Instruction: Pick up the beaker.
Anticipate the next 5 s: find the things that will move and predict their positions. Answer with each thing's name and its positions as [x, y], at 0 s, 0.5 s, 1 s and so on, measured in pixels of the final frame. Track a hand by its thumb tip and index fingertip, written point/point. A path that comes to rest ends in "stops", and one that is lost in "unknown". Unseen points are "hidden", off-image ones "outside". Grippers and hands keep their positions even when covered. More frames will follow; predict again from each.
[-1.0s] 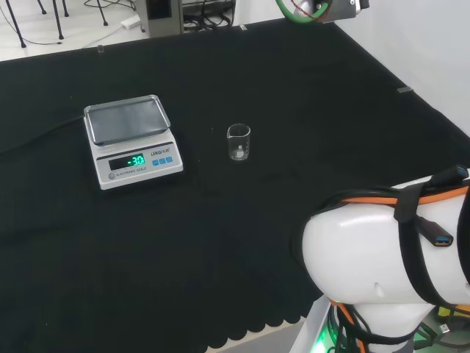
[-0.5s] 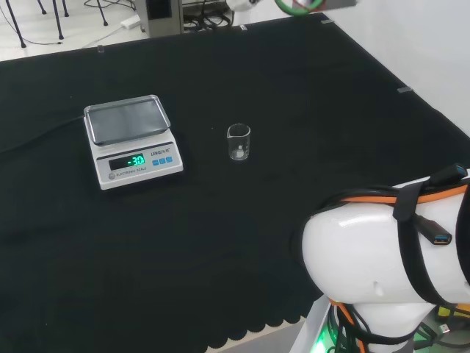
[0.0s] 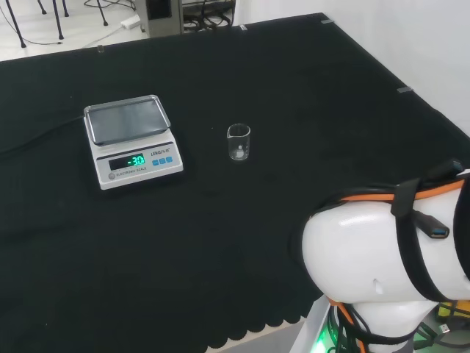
white robot hand: outside [224, 30]/[236, 0] [222, 53]/[236, 4] [218, 71]/[229, 22] [213, 89]/[222, 40] [212, 96]/[221, 50] [213, 107]/[221, 64] [211, 113]/[218, 71] [213, 121]/[220, 80] [220, 130]/[226, 92] [225, 143]/[229, 106]

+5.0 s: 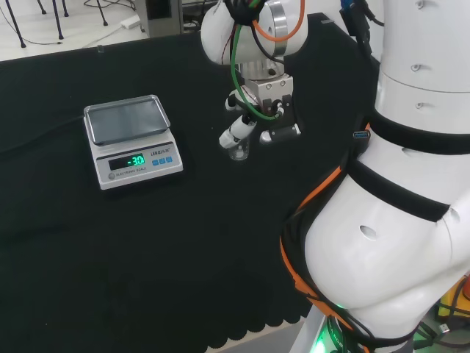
white robot hand: [225, 143]/[229, 106] [225, 150]/[231, 111] [220, 154]/[224, 115] [225, 158]/[226, 120] [228, 154]/[228, 120] [220, 151]/[221, 122] [220, 152]/[219, 128] [223, 145]/[221, 122] [226, 150]/[220, 121] [230, 155]/[222, 127] [230, 149]/[224, 126]

